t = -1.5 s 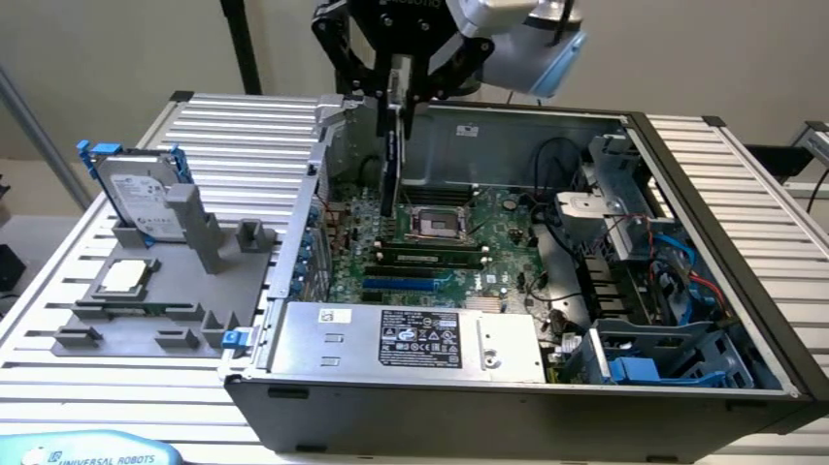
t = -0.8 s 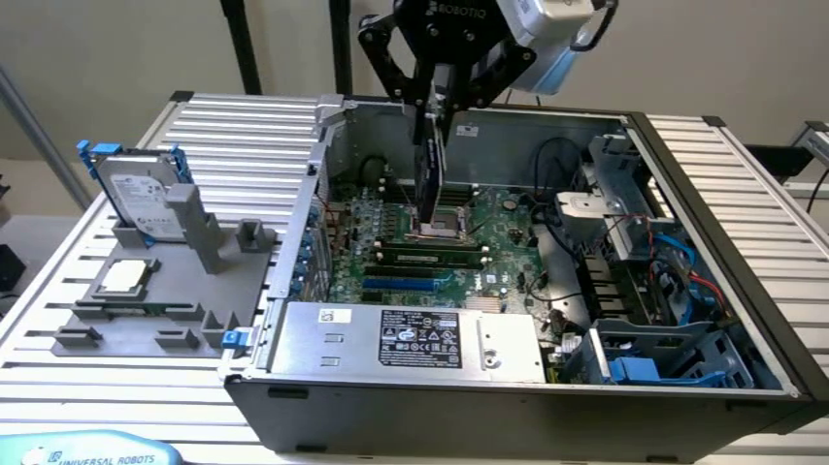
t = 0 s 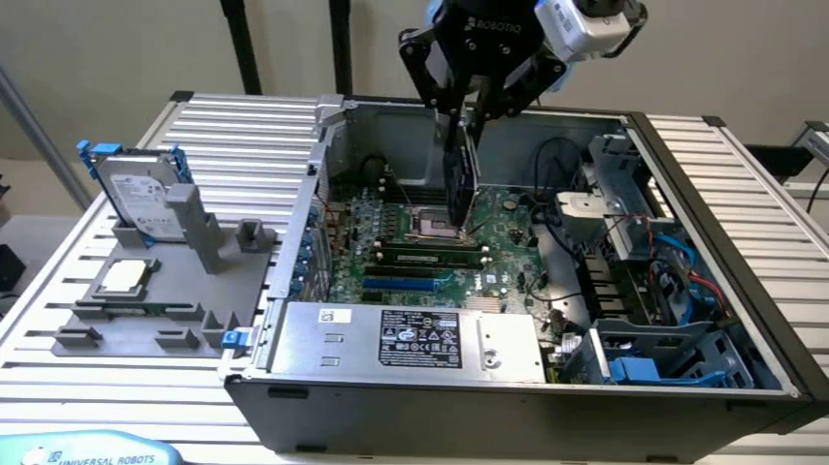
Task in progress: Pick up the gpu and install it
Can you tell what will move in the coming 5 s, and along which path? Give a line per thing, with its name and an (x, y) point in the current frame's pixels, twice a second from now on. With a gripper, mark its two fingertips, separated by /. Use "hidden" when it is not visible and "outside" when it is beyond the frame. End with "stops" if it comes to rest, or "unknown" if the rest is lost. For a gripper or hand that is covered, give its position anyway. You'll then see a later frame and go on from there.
black graphics card: (460, 171) (465, 173) (470, 175) (474, 177) (474, 177) (474, 178) (474, 178) (475, 180) stops
gripper: (468, 149)/(450, 148) (475, 156)/(458, 155) (482, 161)/(465, 160) (482, 161)/(465, 160) (482, 161)/(465, 160) (482, 161)/(465, 160) (482, 162)/(465, 161) (482, 163)/(465, 163) (482, 165)/(466, 166) stops

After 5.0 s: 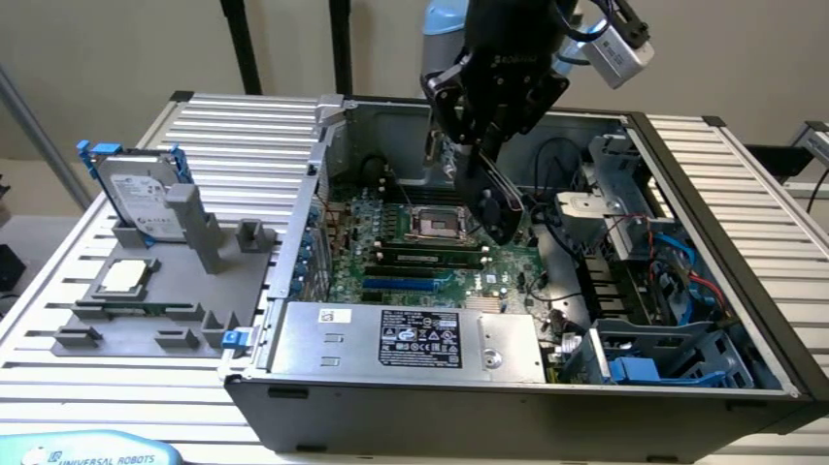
gripper: (481, 170)/(467, 173) (481, 172)/(467, 176) (481, 174)/(468, 179) (481, 177)/(469, 182) (481, 181)/(470, 187) (480, 185)/(471, 192) (480, 187)/(472, 195) stops

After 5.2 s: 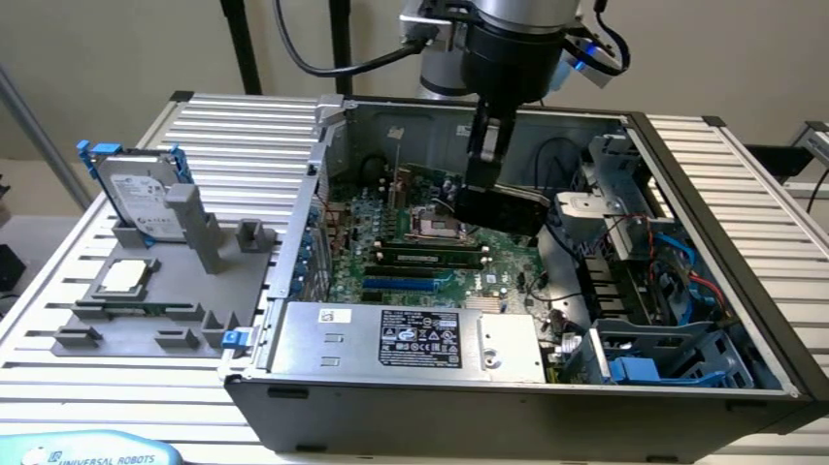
black graphics card: (471, 199) (471, 202) (466, 206) (458, 211) (444, 215) (432, 221) (421, 228) (411, 235) (403, 240) (403, 245) (402, 249)
gripper: (475, 193)/(473, 203) (474, 196)/(474, 207) (472, 200)/(473, 210) (460, 204)/(461, 215) (445, 208)/(446, 219) (429, 214)/(429, 225) (422, 222)/(422, 233) (411, 228)/(412, 240) (406, 234)/(406, 245) (407, 239)/(407, 250) (405, 244)/(405, 255)

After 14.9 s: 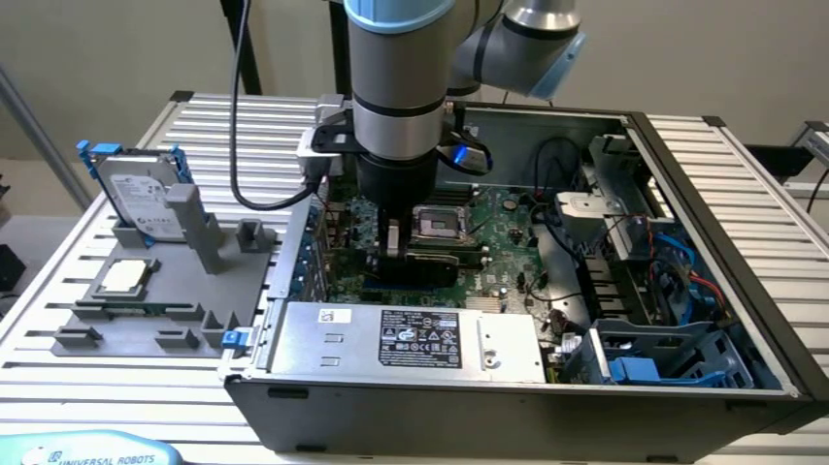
gripper: (395, 262)/(395, 273) (395, 262)/(395, 273) (395, 262)/(394, 273) (394, 263)/(394, 274) (394, 264)/(394, 275) (394, 263)/(393, 274) (394, 260)/(394, 276) (395, 250)/(394, 267) (396, 237)/(395, 254) (396, 235)/(396, 238) (396, 236)/(396, 237)

